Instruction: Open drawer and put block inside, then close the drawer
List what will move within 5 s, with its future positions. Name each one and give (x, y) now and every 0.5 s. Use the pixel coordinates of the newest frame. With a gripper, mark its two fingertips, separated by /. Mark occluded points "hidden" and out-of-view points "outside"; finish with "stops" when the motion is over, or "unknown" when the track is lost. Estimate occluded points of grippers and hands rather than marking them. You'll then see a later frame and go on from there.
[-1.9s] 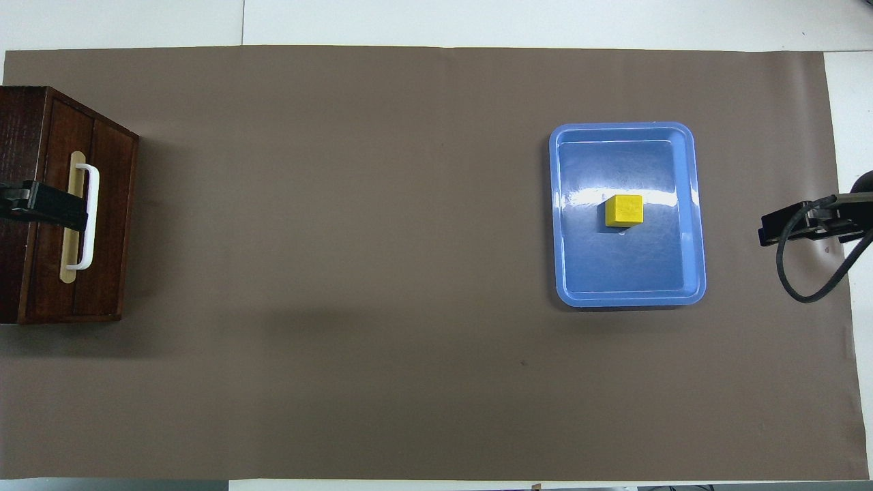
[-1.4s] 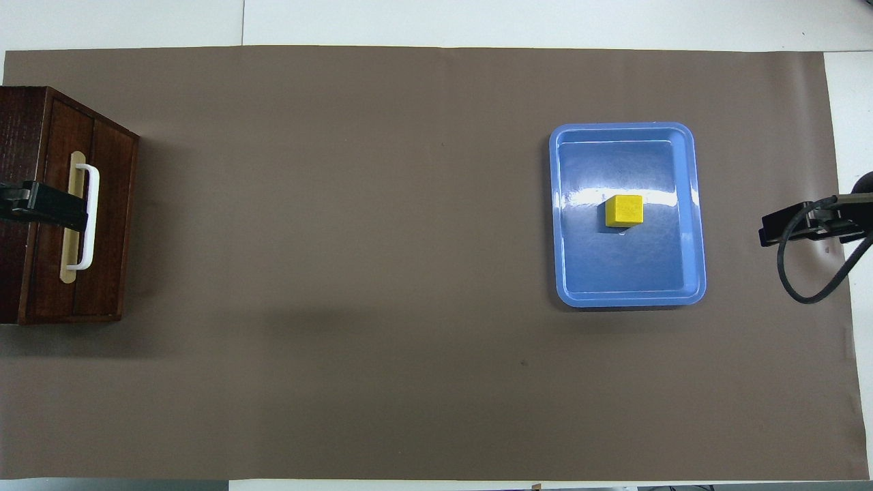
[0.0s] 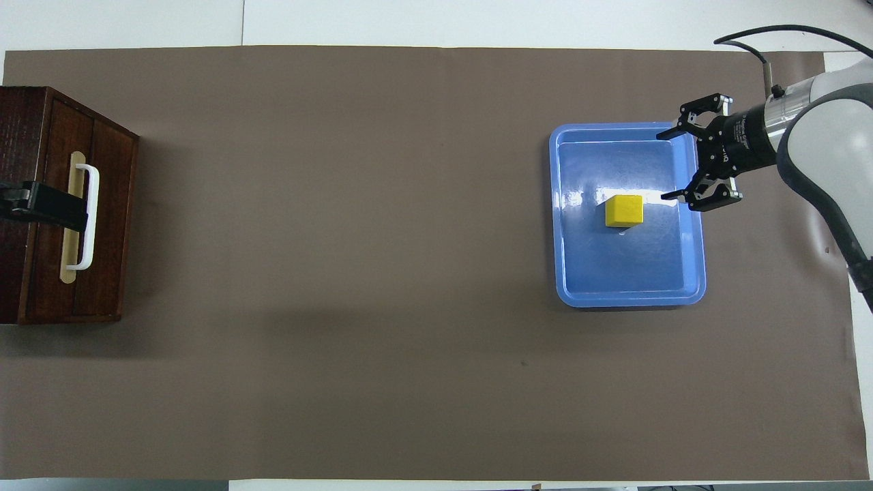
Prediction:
yellow block: (625, 210) (625, 210) (625, 210) (625, 210) (625, 210) (625, 210) (624, 209) (624, 206) (629, 188) (599, 146) (478, 156)
wooden drawer with white handle: (30, 211) (30, 211) (30, 211) (30, 211) (30, 211) (30, 211) (30, 211) (34, 211) (61, 210) (93, 210) (109, 210)
robot's left gripper: (70, 219)/outside (73, 220)/outside (95, 205)/(10, 195) (134, 188)/(59, 175) (123, 177)/(54, 168) (127, 183)/(60, 176) (142, 199)/(78, 195) (157, 195)/(95, 194) (199, 191)/(140, 192) (235, 191)/(178, 194) (256, 189)/(199, 194)
robot's right gripper: (664, 195)/(660, 141) (666, 217)/(661, 168) (653, 216)/(651, 168) (641, 223)/(641, 178) (634, 227)/(635, 182) (625, 226)/(627, 181) (622, 226)/(623, 188) (620, 222)/(620, 194) (628, 206)/(627, 178) (609, 154)/(608, 122) (467, 176)/(465, 144)

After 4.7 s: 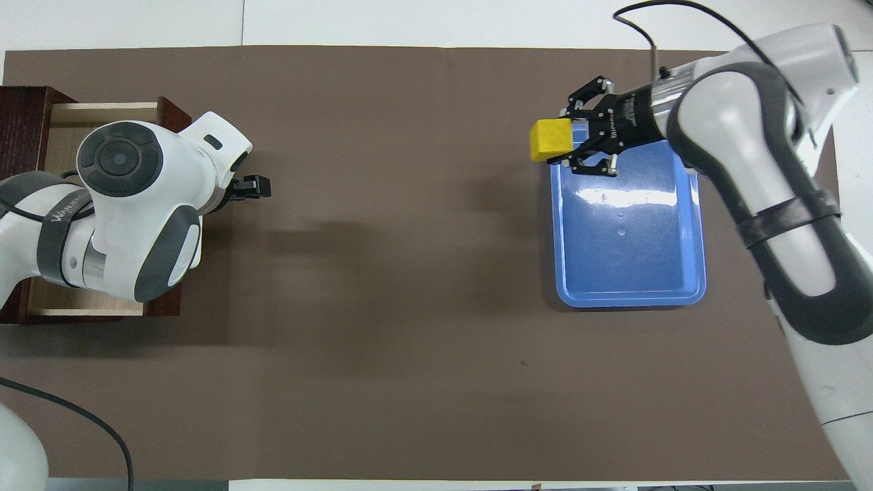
yellow block: (551, 139) (434, 167) (421, 175) (409, 178) (403, 176) (402, 175) (402, 175) (402, 175) (402, 175) (402, 175) (362, 160)
robot's left gripper: (249, 189)/(192, 193) (254, 188)/(197, 193) (249, 170)/(192, 186) (270, 151)/(228, 193) (291, 135)/(286, 196) (360, 144)/(359, 207) (374, 138)/(381, 195) (390, 146)/(397, 201) (387, 159)/(391, 192) (386, 159)/(391, 192) (374, 154)/(380, 187)
robot's right gripper: (551, 158)/(549, 126) (435, 188)/(434, 155) (421, 197)/(419, 165) (412, 196)/(411, 164) (407, 195)/(407, 163) (407, 194)/(407, 162) (407, 194)/(407, 162) (407, 194)/(407, 162) (407, 195)/(406, 162) (416, 194)/(417, 138) (509, 182)/(498, 123)

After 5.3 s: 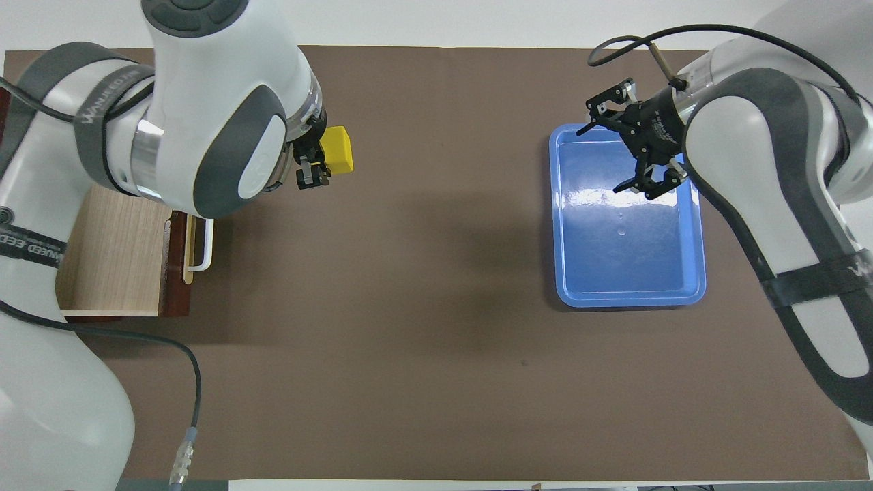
yellow block: (333, 150) (222, 141) (138, 142) (128, 175) (131, 207) (133, 213) (132, 214) (127, 213) (113, 211) hidden hidden
wooden drawer with white handle: (115, 210) (115, 210) (115, 210) (115, 210) (115, 210) (115, 210) (115, 210) (110, 210) (86, 210) (44, 209) (30, 211)
robot's left gripper: (318, 135)/(325, 170) (203, 117)/(205, 152) (115, 128)/(110, 162) (108, 168)/(102, 201) (122, 194)/(116, 226) (122, 154)/(116, 213) (210, 174)/(205, 230) (183, 181)/(177, 236) (146, 175)/(139, 231) (57, 170)/(52, 227) (66, 171)/(40, 226)
robot's right gripper: (610, 184)/(578, 132) (762, 197)/(694, 178) (815, 237)/(741, 229) (813, 234)/(739, 228) (816, 232)/(742, 232) stops

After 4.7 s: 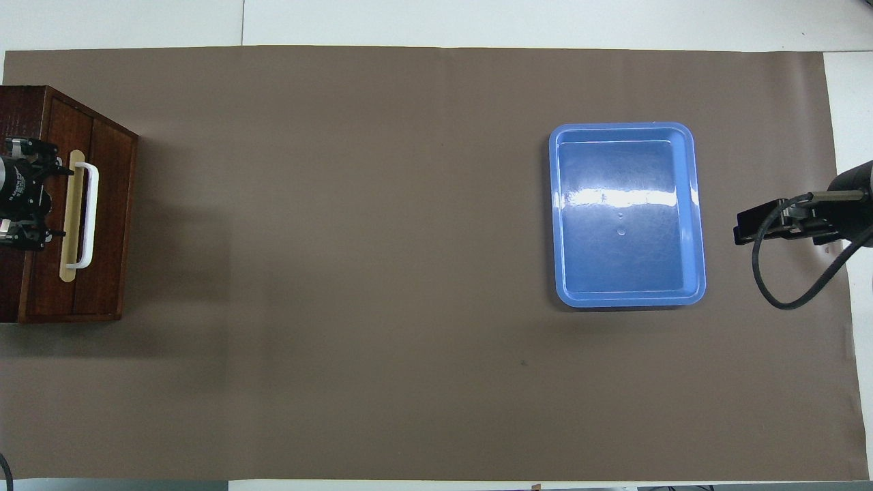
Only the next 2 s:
robot's left gripper: (55, 171)/(48, 228) (83, 167)/(43, 218) (106, 211)/(42, 245) (133, 226)/(63, 239) (111, 227)/(37, 231)

